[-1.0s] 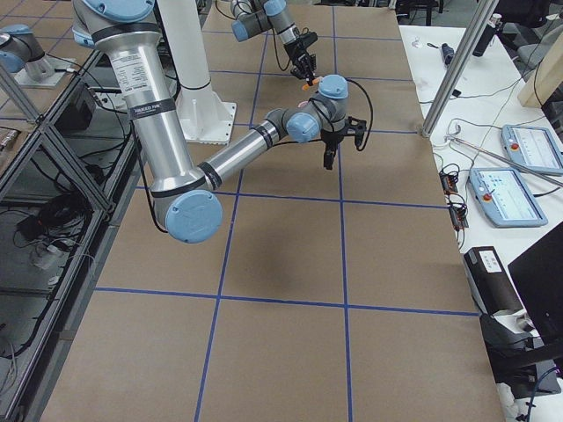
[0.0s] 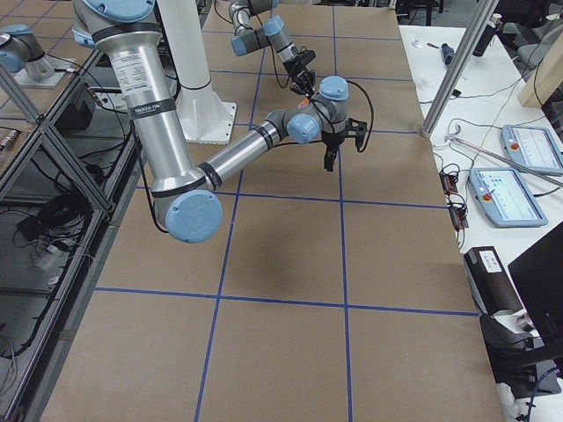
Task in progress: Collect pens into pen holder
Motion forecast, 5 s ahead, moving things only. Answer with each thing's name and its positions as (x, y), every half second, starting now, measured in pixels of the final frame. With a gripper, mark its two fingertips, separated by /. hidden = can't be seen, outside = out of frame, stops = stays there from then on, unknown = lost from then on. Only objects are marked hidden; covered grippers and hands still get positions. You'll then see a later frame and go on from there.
orange pen: (308, 100) hidden hidden (309, 115) stops
robot's left gripper: (314, 97)/(312, 100) (317, 94)/(311, 99) (318, 66)/(309, 74) (321, 35)/(314, 41) (322, 10)/(320, 15) (322, 0)/(320, 8) outside/(319, 6) outside/(320, 3) stops
robot's right gripper: (335, 151)/(330, 170) (335, 152)/(330, 171) (341, 156)/(337, 176) (352, 179)/(351, 201) (350, 215)/(351, 240) (335, 239)/(338, 268) (337, 237)/(338, 265) (334, 240)/(334, 268) (328, 246)/(327, 274) stops

